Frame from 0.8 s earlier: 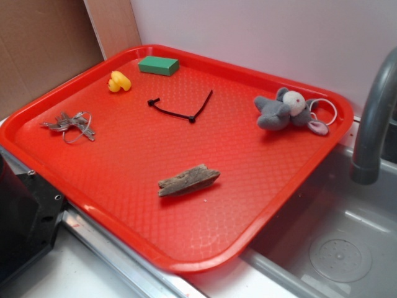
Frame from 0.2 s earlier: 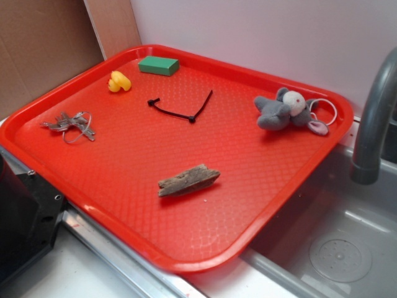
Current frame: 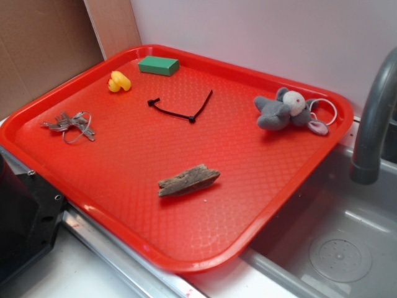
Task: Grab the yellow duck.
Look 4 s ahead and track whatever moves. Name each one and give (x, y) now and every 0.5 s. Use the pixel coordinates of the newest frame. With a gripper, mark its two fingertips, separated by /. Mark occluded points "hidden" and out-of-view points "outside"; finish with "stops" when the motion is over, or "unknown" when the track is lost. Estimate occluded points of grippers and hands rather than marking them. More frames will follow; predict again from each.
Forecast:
yellow rubber duck: (119, 82) (119, 82) (119, 82) (119, 82) (119, 82) (122, 83) (126, 83) (111, 66) (85, 38)
black robot gripper: outside outside outside (107, 41)/(131, 52) (108, 61)/(131, 75) (110, 74)/(132, 88) (119, 82)/(137, 92) (105, 65)/(123, 73) (76, 37)/(98, 43)

